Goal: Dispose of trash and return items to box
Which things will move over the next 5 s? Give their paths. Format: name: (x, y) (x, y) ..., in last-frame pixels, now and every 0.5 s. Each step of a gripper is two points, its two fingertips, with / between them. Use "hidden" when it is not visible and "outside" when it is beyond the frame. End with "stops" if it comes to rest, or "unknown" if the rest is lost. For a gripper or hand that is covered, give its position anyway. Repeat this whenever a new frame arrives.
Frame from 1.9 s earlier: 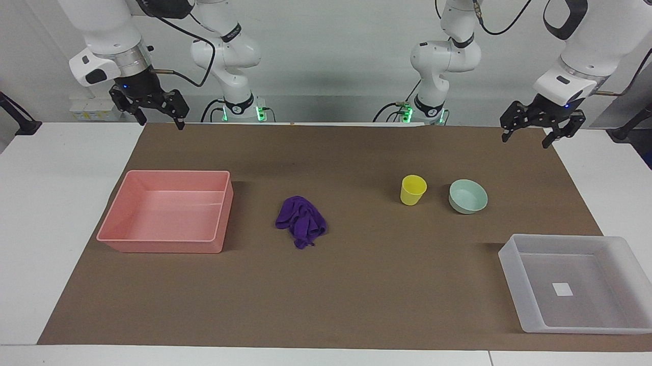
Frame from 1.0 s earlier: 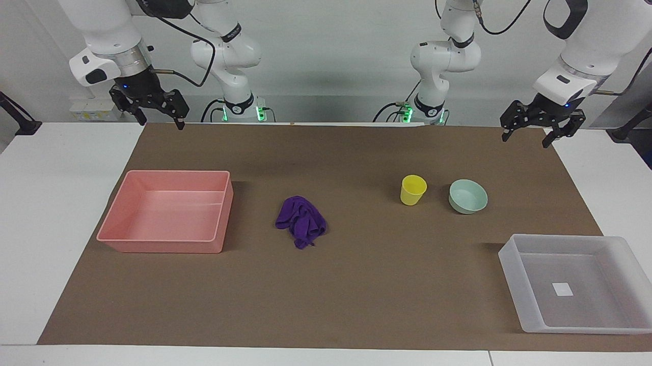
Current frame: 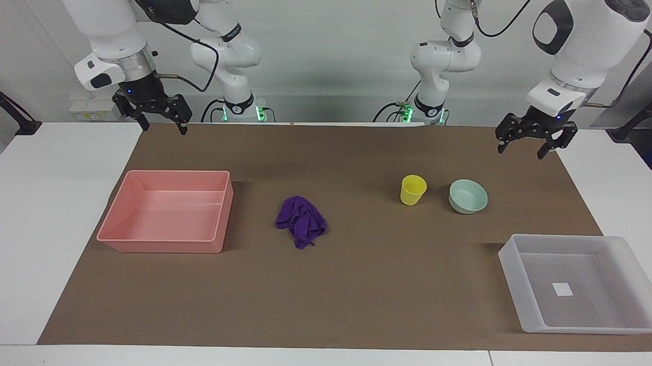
purple cloth: (302, 221) (302, 221) (302, 221) (302, 221) (300, 222) (291, 218) (263, 206) (199, 193) (169, 196) (175, 211) (178, 215)
pale green bowl: (468, 196) (468, 196) (468, 196) (468, 196) (468, 196) (467, 196) (473, 199) (508, 212) (546, 237) (571, 280) (570, 292)
robot's left gripper: (500, 155)/(536, 160) (484, 173)/(516, 177) (481, 186)/(510, 188) (478, 190)/(506, 191) (470, 193)/(495, 194) (475, 196)/(484, 197) (501, 197)/(502, 197) (549, 219)/(550, 219) (596, 253)/(597, 253) (604, 282)/(604, 282) (588, 284)/(589, 284)
robot's right gripper: (151, 130)/(186, 134) (203, 168)/(238, 168) (255, 219)/(286, 216) (289, 226)/(316, 221) (294, 227)/(307, 224) (288, 215)/(291, 215) (244, 195)/(247, 196) (174, 189)/(178, 189) (166, 204)/(169, 204) (169, 213)/(177, 214) (173, 208)/(201, 211)

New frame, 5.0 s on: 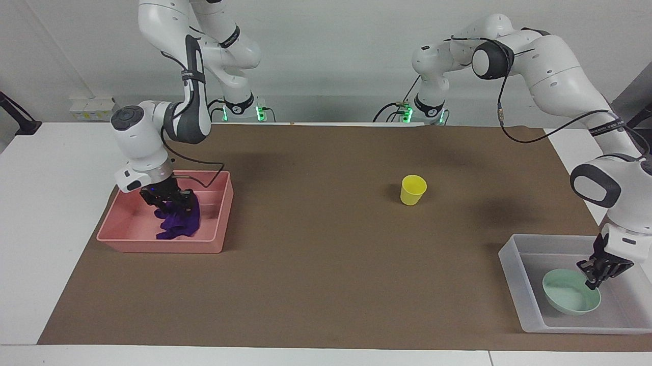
yellow cup: (413, 189) (413, 189) (413, 189) (413, 189) (413, 189) (414, 190) (459, 201) (522, 226) (569, 256) (573, 273) (567, 273)
robot's left gripper: (588, 284)/(589, 284) (581, 277)/(593, 275) (538, 235)/(573, 235) (456, 192)/(487, 196) (417, 186)/(444, 191) (420, 194)/(430, 195) (455, 200)/(455, 200) (545, 223)/(545, 223) (593, 257)/(594, 256) (585, 268)/(586, 268) (573, 266)/(582, 264)
robot's right gripper: (172, 209)/(200, 212) (182, 188)/(212, 192) (162, 142)/(196, 146) (130, 109)/(165, 113) (139, 114)/(174, 117) stops

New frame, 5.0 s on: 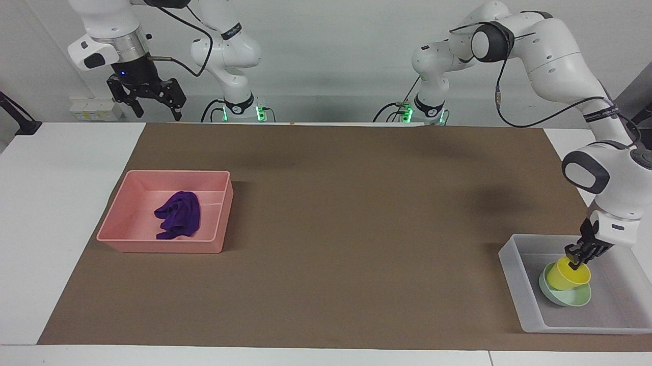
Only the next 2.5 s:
robot's left gripper: (573, 266)/(581, 264) (569, 248)/(600, 244) (519, 205)/(555, 209) (484, 157)/(519, 165) (498, 145)/(535, 152) (499, 144)/(536, 150)

